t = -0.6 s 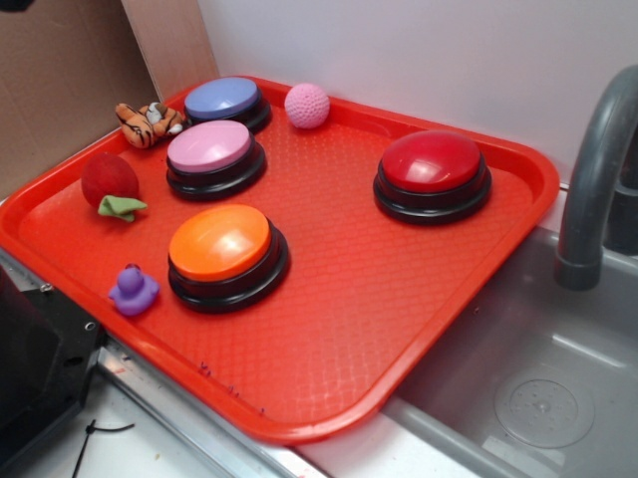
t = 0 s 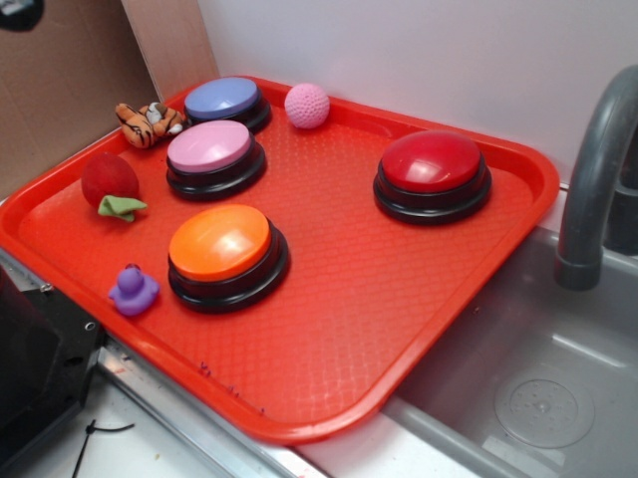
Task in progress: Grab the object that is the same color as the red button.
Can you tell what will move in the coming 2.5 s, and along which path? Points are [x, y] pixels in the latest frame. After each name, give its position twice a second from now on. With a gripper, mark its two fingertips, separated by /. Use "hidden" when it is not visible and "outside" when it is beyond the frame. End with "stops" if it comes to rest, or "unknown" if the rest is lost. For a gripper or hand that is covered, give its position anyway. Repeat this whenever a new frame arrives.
robot's right gripper: outside/[27, 18] outside/[64, 60] [37, 139]/[110, 115] [75, 179]/[141, 155] [84, 200]/[147, 176] [83, 199]/[130, 183]

